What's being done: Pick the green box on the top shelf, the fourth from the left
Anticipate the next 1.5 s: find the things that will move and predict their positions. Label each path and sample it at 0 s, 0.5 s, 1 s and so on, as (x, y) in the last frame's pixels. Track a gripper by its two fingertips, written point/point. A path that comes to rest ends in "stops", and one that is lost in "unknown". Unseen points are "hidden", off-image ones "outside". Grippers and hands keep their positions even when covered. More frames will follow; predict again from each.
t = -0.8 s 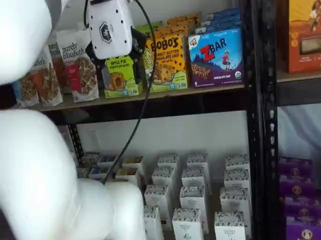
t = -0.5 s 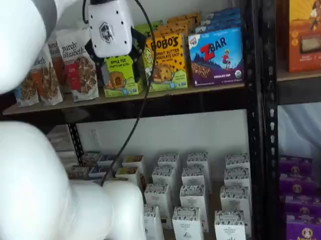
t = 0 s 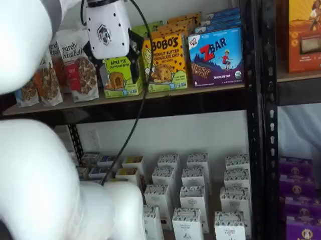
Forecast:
white robot gripper with black fingers: (100, 87)/(134, 83) (99, 83)/(132, 77) (97, 74)/(126, 69) (97, 64)/(125, 58)

